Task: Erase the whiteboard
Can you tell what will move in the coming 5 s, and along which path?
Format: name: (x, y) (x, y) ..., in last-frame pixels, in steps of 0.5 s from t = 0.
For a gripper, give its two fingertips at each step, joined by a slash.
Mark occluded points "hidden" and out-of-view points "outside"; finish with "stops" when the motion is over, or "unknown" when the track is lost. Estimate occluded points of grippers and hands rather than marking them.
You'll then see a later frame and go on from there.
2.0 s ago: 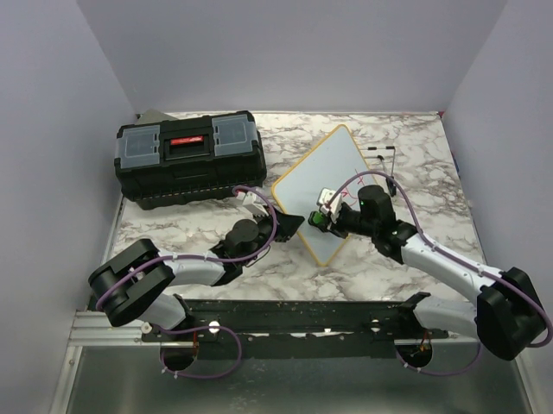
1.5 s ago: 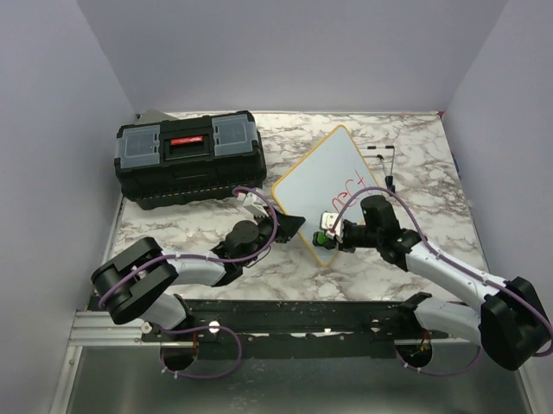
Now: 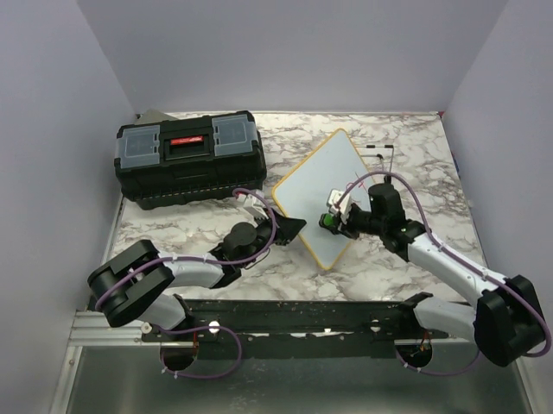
green and black eraser: (328, 223) (319, 223) (328, 248) (325, 246) (324, 236) (326, 221) (327, 229) (328, 217) (326, 227) (331, 235) (334, 225)
robot's right gripper: (328, 224)/(329, 221) (318, 224)/(319, 220) (328, 250)/(327, 245) (326, 218)/(327, 215) (320, 240)/(320, 236) (329, 227)/(330, 223) (322, 217)/(323, 213) (328, 235)/(329, 231) (330, 213)/(331, 209) (327, 233)/(328, 229) (334, 213)/(336, 210)

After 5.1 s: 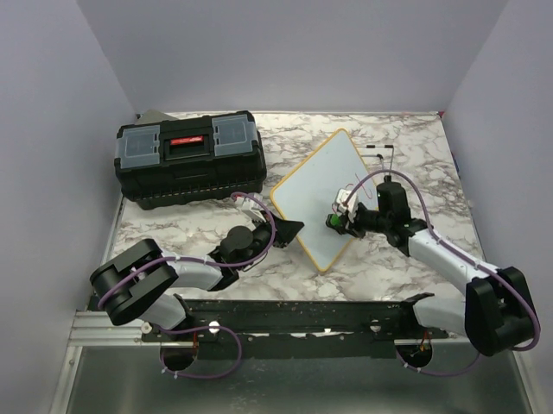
green and black eraser: (335, 223) (324, 207) (331, 232) (338, 221) (329, 211) (329, 219) (334, 212) (335, 199) (331, 203) (331, 220) (339, 206)
robot's right gripper: (334, 224)/(335, 220) (325, 208)/(326, 204) (330, 234)/(331, 230) (337, 211)/(339, 207) (326, 221)/(327, 217) (337, 223)/(338, 219) (326, 199)/(328, 196) (333, 221)/(335, 218) (335, 203)/(337, 200) (325, 218)/(327, 215) (337, 211)/(339, 208)

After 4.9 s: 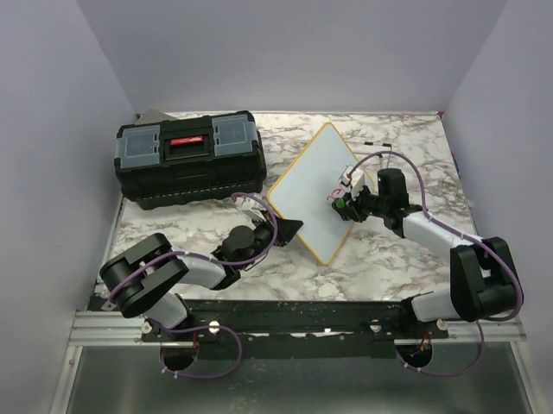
green and black eraser: (340, 207) (328, 197) (335, 209) (338, 197) (328, 203) (330, 205) (330, 202) (329, 197) (329, 194) (333, 194) (337, 190)
robot's right gripper: (339, 209)/(341, 206) (328, 199)/(331, 196) (332, 212)/(334, 209) (339, 199)/(342, 197) (326, 203)/(329, 200) (334, 202)/(337, 200) (328, 192)/(330, 189) (330, 198)/(332, 195) (335, 194)/(338, 192) (319, 201)/(321, 198) (341, 191)/(344, 189)

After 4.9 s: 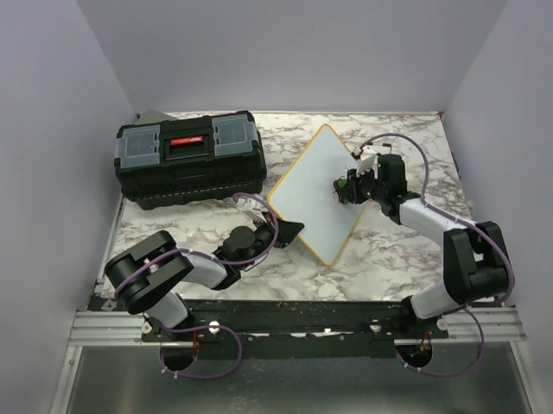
yellow-framed whiteboard: (319, 195) (318, 195) (318, 194) (314, 191) (314, 192) (314, 192) (316, 194) (318, 195) (318, 196) (321, 201) (326, 207)
green and black eraser: (342, 189) (324, 195) (328, 202) (327, 203) (340, 202) (335, 191) (335, 189) (344, 189) (334, 193) (335, 205) (343, 206)
robot's right gripper: (339, 190)/(342, 189) (322, 198)/(324, 195) (340, 193)/(343, 191) (328, 204)/(330, 202) (339, 204)/(341, 201) (335, 192)/(338, 190) (334, 198)/(336, 196) (344, 187)/(347, 186) (326, 200)/(328, 198) (336, 206)/(338, 203) (341, 200)/(343, 198)

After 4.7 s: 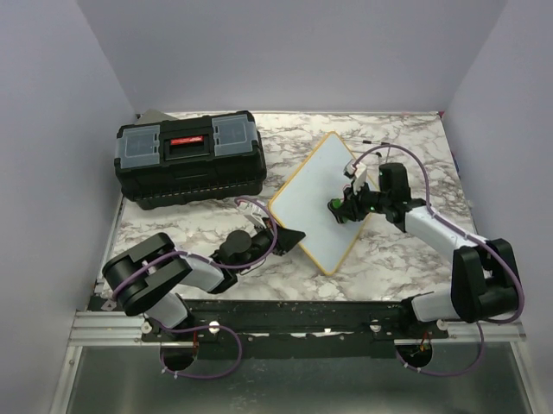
yellow-framed whiteboard: (323, 204) (327, 209) (331, 213) (332, 210) (329, 199) stops
green and black eraser: (337, 209) (348, 204) (356, 204) (349, 225) (348, 203) (353, 190) (354, 190) (343, 199) (342, 198) (342, 198) (343, 211)
robot's right gripper: (335, 210)/(337, 208) (355, 188)/(358, 185) (355, 204)/(357, 201) (347, 233)/(348, 230) (351, 203)/(353, 201) (342, 196)/(344, 193) (356, 189)/(358, 188) (342, 201)/(345, 199) (353, 191)/(355, 189) (341, 199)/(343, 196) (344, 212)/(345, 210)

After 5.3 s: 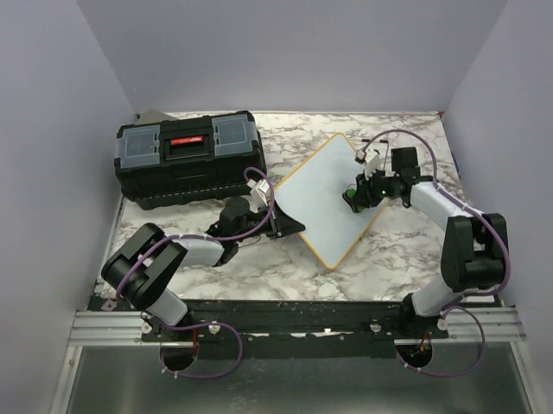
yellow-framed whiteboard: (331, 201) (336, 207) (337, 208) (338, 211) stops
green and black eraser: (352, 198) (350, 203) (346, 195) (354, 204) (351, 191) (362, 211) (359, 198) (372, 200) (364, 220) stops
robot's left gripper: (306, 227)/(306, 227) (308, 232)/(308, 232) (308, 232)/(308, 232) (308, 234)/(308, 234) stops
robot's right gripper: (349, 200)/(351, 198) (341, 207)/(343, 204) (350, 192)/(352, 190) (352, 215)/(354, 212) (350, 193)/(352, 191) (361, 213)/(364, 211) (357, 199)/(360, 197) (370, 202)/(373, 200) (354, 225)/(356, 222) (369, 210)/(371, 208) (367, 241)/(368, 237)

